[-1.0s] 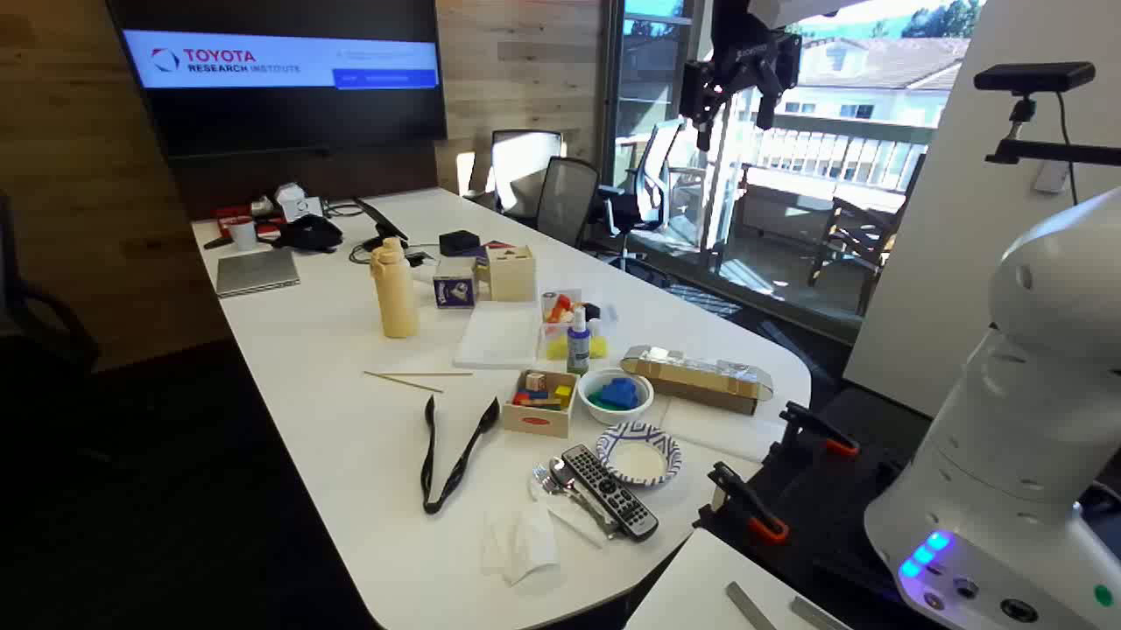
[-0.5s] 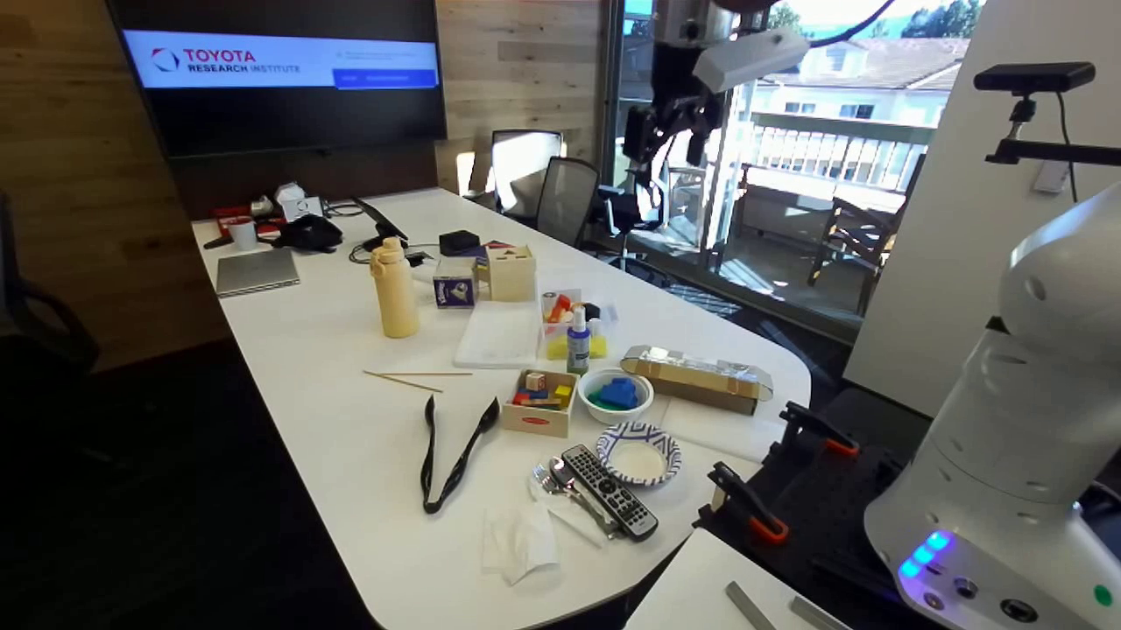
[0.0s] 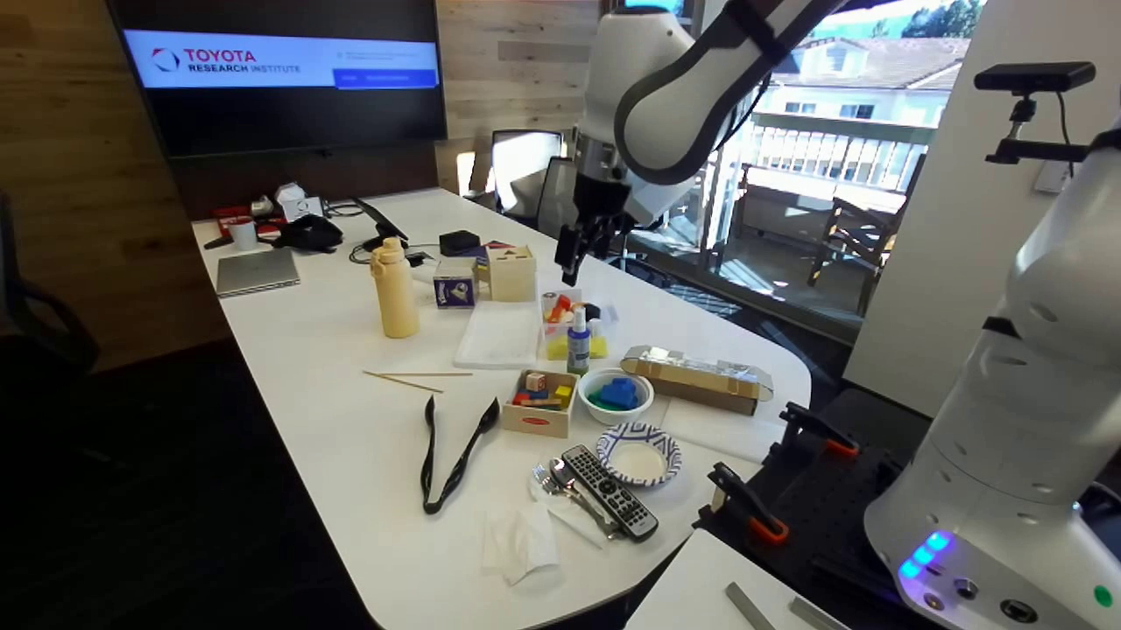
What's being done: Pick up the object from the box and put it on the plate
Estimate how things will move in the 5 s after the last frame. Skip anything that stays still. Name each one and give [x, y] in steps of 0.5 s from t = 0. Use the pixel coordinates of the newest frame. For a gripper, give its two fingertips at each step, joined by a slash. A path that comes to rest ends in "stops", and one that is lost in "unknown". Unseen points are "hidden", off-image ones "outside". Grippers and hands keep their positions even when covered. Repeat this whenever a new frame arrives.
gripper: [597, 258]/[569, 282] [594, 288]/[569, 313] [591, 341]/[568, 367] [566, 363]/[544, 390] [562, 368]/[541, 396] [559, 372]/[539, 401] [558, 374]/[538, 403] [557, 377]/[538, 406] [549, 389]/[541, 401] [545, 389]/[541, 394] [536, 370]/[532, 374]

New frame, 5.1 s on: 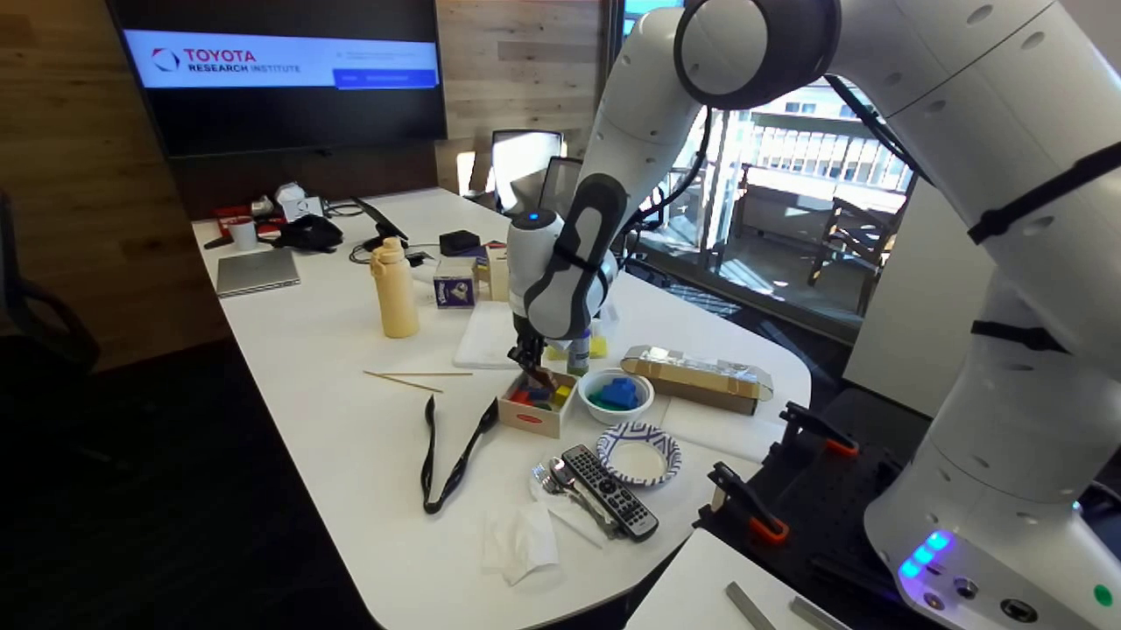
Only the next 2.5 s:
long wooden block: [540, 374] [568, 367] [608, 398] [640, 437] [643, 452] [618, 459]
gripper: [534, 364]/[530, 368] [559, 348]/[554, 352] [604, 397]/[599, 402] [629, 425]/[623, 430] [634, 439]/[628, 444] [613, 444]/[600, 454]

